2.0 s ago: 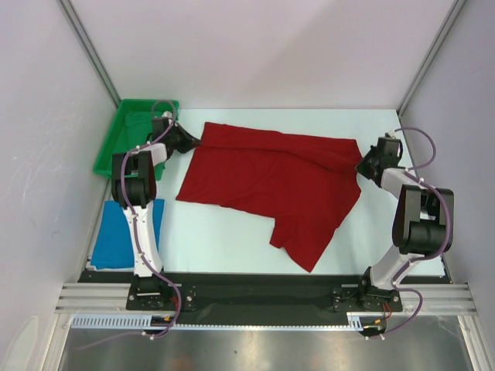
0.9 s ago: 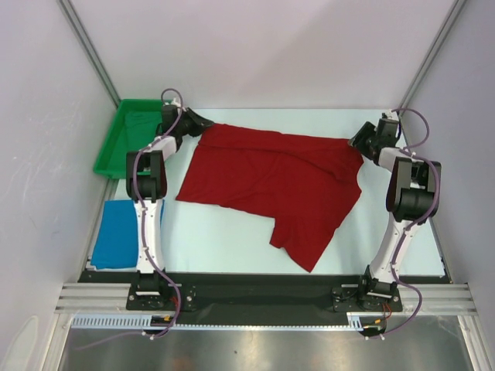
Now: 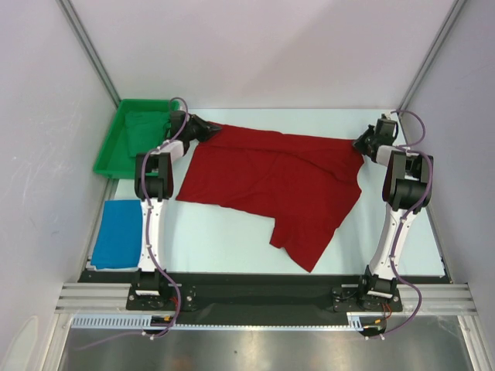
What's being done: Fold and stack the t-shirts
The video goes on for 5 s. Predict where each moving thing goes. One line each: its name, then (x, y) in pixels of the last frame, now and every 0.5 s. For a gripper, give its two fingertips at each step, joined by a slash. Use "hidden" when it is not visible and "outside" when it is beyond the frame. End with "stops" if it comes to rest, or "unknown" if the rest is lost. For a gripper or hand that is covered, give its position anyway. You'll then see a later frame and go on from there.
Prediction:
robot's left gripper: (219, 129)/(219, 129) (218, 125)/(218, 125) (203, 114)/(207, 110) (213, 156)/(218, 152) (216, 174)/(223, 170) (221, 199)/(228, 196) (224, 193)/(230, 190) (224, 193)/(230, 191) (226, 194)/(232, 191) stops
robot's right gripper: (354, 144)/(354, 144) (358, 144)/(358, 144) (360, 143)/(371, 152) (340, 162)/(357, 170) (327, 169)/(340, 173) (324, 168)/(332, 171) (330, 141)/(338, 145) (338, 147)/(348, 153) (325, 149)/(334, 157) (318, 147)/(324, 153) (313, 140)/(316, 145)

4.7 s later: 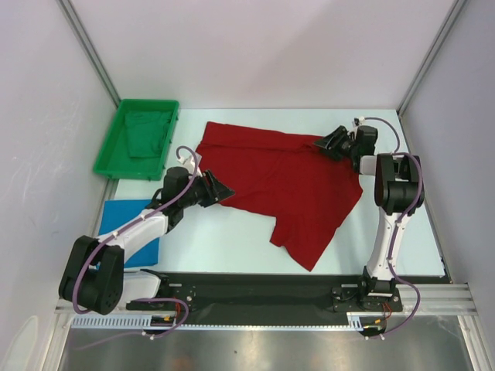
robot's left gripper: (227, 194)/(234, 192) (228, 194)/(235, 192) (228, 195)/(235, 192) (246, 193)/(254, 190) (288, 171)/(294, 168) (295, 170)/(303, 169) (295, 174)/(302, 173) (297, 172)/(303, 171) (299, 171)/(299, 171) (300, 172)/(300, 172) (298, 176)/(298, 176)
robot's right gripper: (314, 143)/(319, 149) (314, 142)/(315, 144) (305, 158)/(305, 158) (305, 165)/(313, 175) (331, 140)/(342, 149) (313, 130)/(325, 132) (317, 143)/(323, 142) (317, 142)/(322, 142) (318, 142)/(318, 142) (330, 147)/(330, 147) (335, 169)/(335, 169)

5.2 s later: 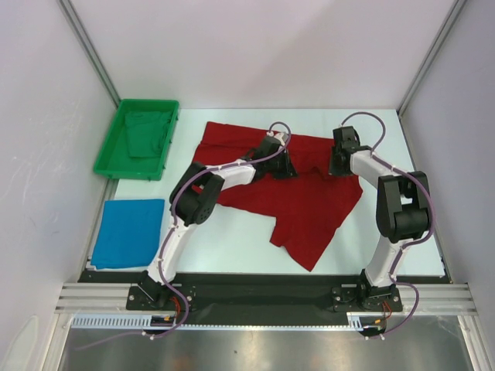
robot's left gripper: (298, 176)/(298, 176) (283, 173)/(293, 173) (220, 117)/(229, 115) (207, 131)/(216, 128) (205, 126)/(213, 121) (205, 127)/(211, 121) (209, 126)/(210, 125) (209, 124)/(209, 124) (208, 124)/(208, 124) (195, 121)/(201, 115) (222, 144)/(229, 140)
robot's right gripper: (335, 174)/(335, 174) (345, 179)/(358, 183) (348, 147)/(366, 156) (350, 145)/(366, 153) (349, 143)/(364, 150) (348, 142)/(362, 149) (348, 143)/(360, 149) (354, 147)/(356, 148) (359, 148)/(359, 148) (360, 138)/(374, 145) (341, 164)/(352, 172)

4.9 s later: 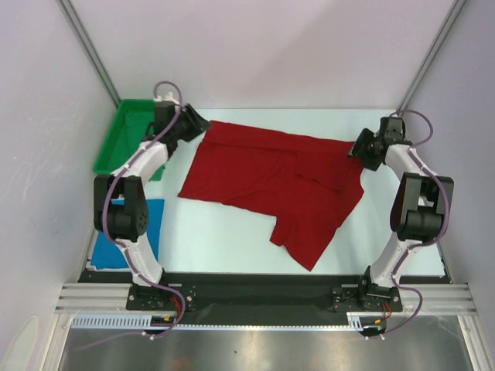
robot's left gripper: (205, 131)/(212, 126) (280, 181)/(289, 179) (289, 177)/(297, 174) (293, 175)/(300, 172) (298, 173)/(300, 172) (298, 174)/(298, 174) (295, 174)/(295, 174) (293, 173)/(293, 173) (291, 177)/(294, 176) (259, 149)/(264, 147) (232, 130)/(234, 127)
robot's right gripper: (348, 156)/(360, 164) (333, 184)/(340, 191) (338, 180)/(343, 186) (340, 185)/(345, 190) (339, 185)/(342, 190) (340, 188)/(340, 188) (341, 188)/(341, 188) (340, 191)/(340, 191) (343, 195)/(344, 195) (358, 150)/(370, 160) (355, 148)/(364, 155)

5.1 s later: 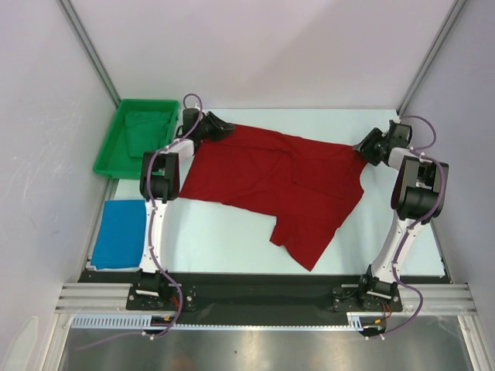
robot's left gripper: (232, 131)/(234, 128) (224, 132)/(226, 129) (223, 131)/(225, 128) (214, 127)/(218, 123) (199, 160)/(204, 156) (185, 195)/(192, 189) (179, 195)/(185, 188) (182, 192)/(184, 191) stops
robot's right gripper: (354, 149)/(362, 156) (356, 147)/(359, 150) (363, 149)/(363, 149) (363, 142)/(374, 154) (339, 170)/(357, 181) (307, 223)/(328, 230) (321, 233)/(342, 243) (321, 235)/(340, 248) (321, 248)/(333, 256) (319, 243)/(328, 249) (327, 246)/(327, 246)

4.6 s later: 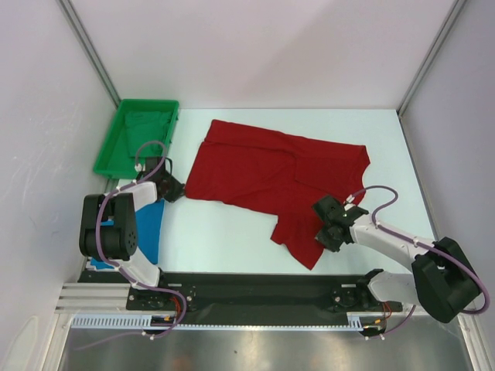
red t-shirt: (283, 182) (284, 185) (285, 188) (285, 189) (285, 189) (285, 189) (285, 189) (286, 184) (286, 178) (286, 171) (287, 167)
robot's left gripper: (184, 192)/(184, 192) (184, 191)/(184, 191) (177, 191)/(177, 191) (180, 196)/(180, 196) (181, 194)/(181, 194) (181, 193)/(181, 193) (181, 192)/(181, 192) (181, 191)/(181, 191) (188, 176)/(188, 176) (188, 156)/(188, 156) (192, 152)/(192, 152)
robot's right gripper: (321, 243)/(325, 246) (332, 242)/(332, 242) (343, 246)/(343, 246) (339, 245)/(346, 252) (331, 246)/(346, 255) (325, 249)/(335, 255) (328, 253)/(328, 253) (338, 241)/(338, 241) (348, 212)/(348, 212) (347, 187)/(347, 187) (348, 172)/(348, 172)

